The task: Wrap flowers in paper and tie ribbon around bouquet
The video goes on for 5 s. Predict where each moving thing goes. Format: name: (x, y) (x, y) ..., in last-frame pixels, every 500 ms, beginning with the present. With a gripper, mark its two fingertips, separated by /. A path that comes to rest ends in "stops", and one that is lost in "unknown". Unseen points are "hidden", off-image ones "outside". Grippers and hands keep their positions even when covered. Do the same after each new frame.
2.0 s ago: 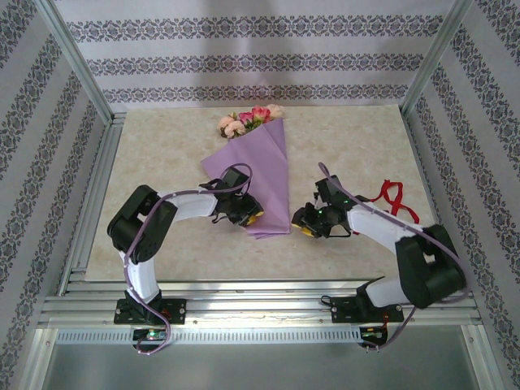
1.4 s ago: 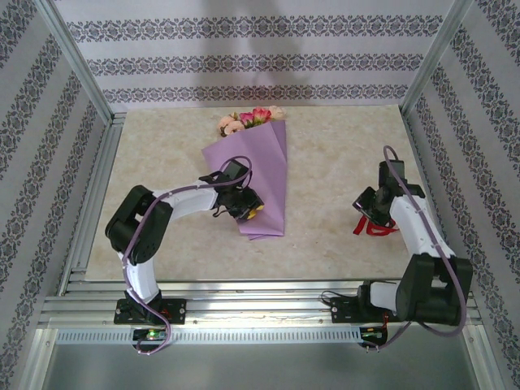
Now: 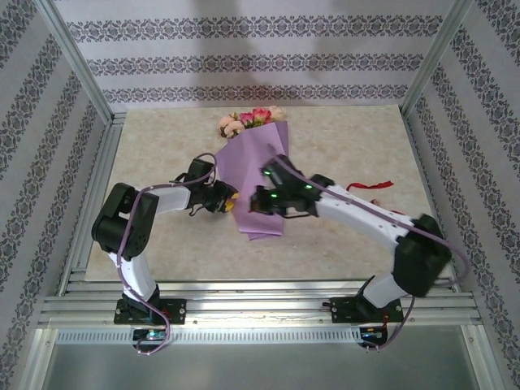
red ribbon: (337, 206) (309, 216) (302, 219) (305, 218) (305, 217) (304, 215) (303, 214) (303, 213) (301, 213) (287, 205) (273, 194)
robot's left gripper: (233, 203)/(237, 196) (217, 188)/(220, 181) (230, 184)/(237, 175) (261, 221)/(269, 211) (257, 226)/(258, 224) (234, 199)/(234, 199) (237, 202)/(241, 193) (258, 227)/(263, 214) (261, 217)/(261, 216) (242, 198)/(242, 198) (203, 158)/(203, 158)
robot's right gripper: (252, 207)/(252, 208) (195, 227)/(205, 226) (292, 195)/(300, 199) (320, 194)/(327, 201) (320, 196)/(327, 203) (314, 199)/(320, 206) (320, 200)/(327, 206) (316, 203)/(322, 209) (317, 203)/(320, 206) (321, 201)/(321, 201) (335, 196)/(335, 196)

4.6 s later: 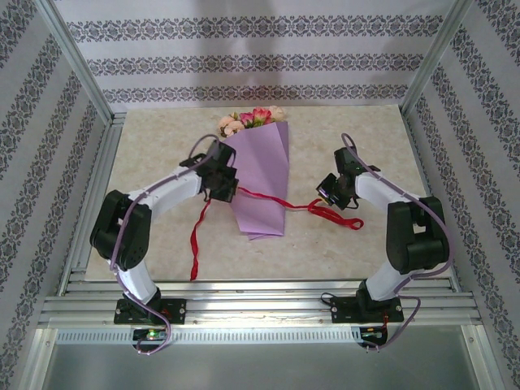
red ribbon: (280, 202) (272, 192) (266, 186) (266, 187) (266, 187) (266, 189) (269, 206) (272, 223) (275, 236) stops
robot's left gripper: (235, 189)/(235, 188) (189, 154)/(189, 154) (164, 203)/(169, 192) (225, 203)/(230, 190) (231, 202)/(233, 195) (222, 206)/(224, 194) (218, 211)/(218, 211) (226, 237)/(226, 237) (216, 250)/(216, 249) stops
robot's right gripper: (323, 198)/(323, 198) (343, 193)/(344, 193) (346, 205)/(351, 210) (315, 198)/(323, 207) (293, 198)/(297, 209) (294, 200)/(294, 200) (296, 202)/(296, 202) (303, 212)/(303, 213) (299, 207)/(306, 214) (277, 209)/(284, 214) (272, 210)/(278, 214)

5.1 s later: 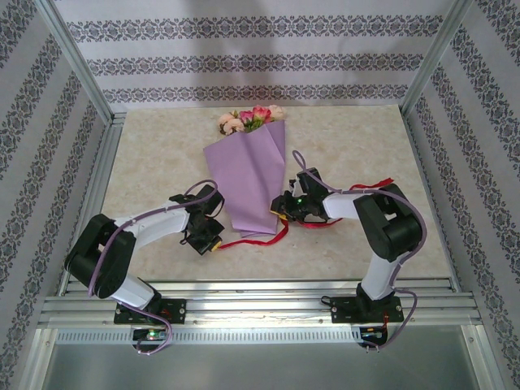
flower bouquet in purple paper: (249, 166) (254, 163) (257, 160) (257, 164) (262, 169) stops
red ribbon: (275, 240) (274, 239) (275, 229) (279, 210) (270, 212) (250, 205) (242, 198) (256, 194) (241, 202) stops
robot's left gripper: (216, 246)/(216, 246) (214, 235)/(214, 235) (214, 202)/(214, 202) (199, 178)/(199, 178) (191, 187)/(191, 187) (188, 183)/(188, 183) (194, 168)/(194, 168) (212, 202)/(212, 202) (188, 197)/(194, 185) (181, 191)/(187, 180) (164, 160)/(164, 160)
robot's right gripper: (271, 209)/(275, 213) (273, 202)/(273, 202) (275, 195)/(275, 195) (275, 206)/(275, 206) (296, 203)/(307, 214) (315, 222)/(315, 222) (329, 183)/(329, 184) (339, 179)/(339, 179) (345, 193)/(345, 193) (339, 190)/(340, 190) (334, 188)/(334, 189)

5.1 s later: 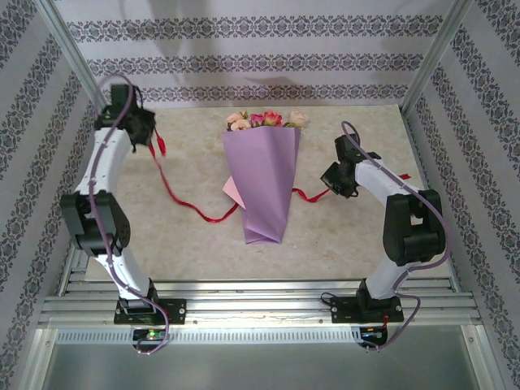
red ribbon: (237, 203) (233, 194) (234, 193) (268, 177) (284, 179) stops
robot's left gripper: (151, 128)/(151, 128) (156, 83)/(156, 83) (158, 81)/(158, 81) (260, 97)/(260, 97) (303, 142)/(306, 129) (286, 132)/(291, 114) (282, 155)/(291, 148) (239, 167)/(251, 154) (232, 182)/(238, 170) (229, 192)/(234, 182) (230, 190)/(235, 179)
robot's right gripper: (331, 187)/(331, 187) (322, 188)/(333, 197) (258, 187)/(266, 191) (248, 198)/(253, 201) (250, 201)/(254, 204) (250, 200)/(254, 203) (252, 198)/(257, 202) (255, 188)/(260, 193) (264, 184)/(269, 188) (342, 175)/(349, 185) (343, 170)/(349, 178)

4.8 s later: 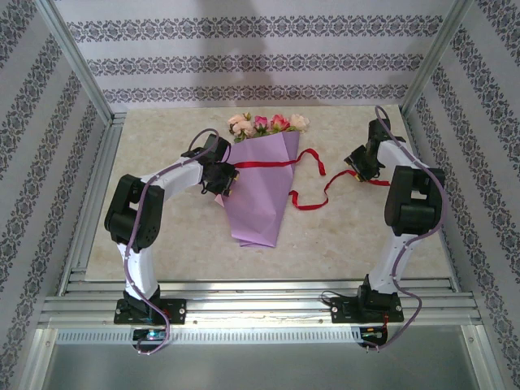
red ribbon: (288, 179) (288, 179) (283, 174) (278, 173) (272, 173) (268, 174) stops
robot's left gripper: (230, 190)/(234, 180) (228, 184)/(234, 168) (231, 175)/(235, 157) (233, 171)/(233, 170) (241, 180)/(241, 179) (243, 175)/(243, 175) (242, 180)/(242, 180) (242, 179)/(242, 179) (241, 177)/(241, 177) (241, 172)/(241, 171) (239, 169)/(239, 169)
robot's right gripper: (349, 166)/(356, 175) (347, 175)/(348, 175) (348, 162)/(348, 162) (277, 134)/(277, 134) (247, 128)/(247, 129) (238, 161)/(238, 161) (244, 173)/(249, 175) (260, 158)/(269, 162) (267, 156)/(276, 162) (267, 155)/(268, 155) (252, 162)/(252, 162)

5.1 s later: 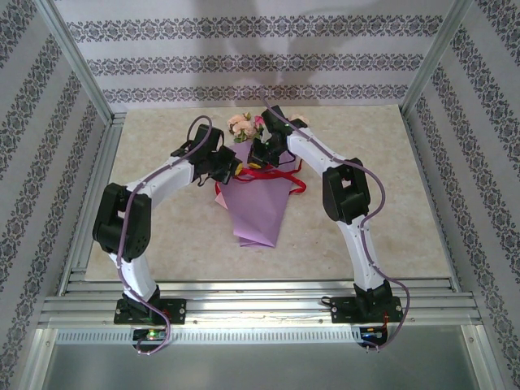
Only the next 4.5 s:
robot's left gripper: (239, 167)/(240, 167) (239, 165)/(239, 165) (240, 166)/(240, 166) (231, 172)/(238, 162) (233, 186)/(240, 176) (234, 192)/(239, 183) (237, 188)/(237, 188) (236, 188)/(236, 188) (236, 187)/(236, 187) (224, 177)/(224, 177)
robot's right gripper: (250, 164)/(251, 165) (251, 164)/(254, 166) (251, 165)/(259, 166) (258, 179)/(260, 179) (257, 179)/(260, 179) (256, 179)/(259, 179) (257, 174)/(267, 175) (295, 160)/(305, 167) (294, 169)/(300, 175) (302, 170)/(303, 170)

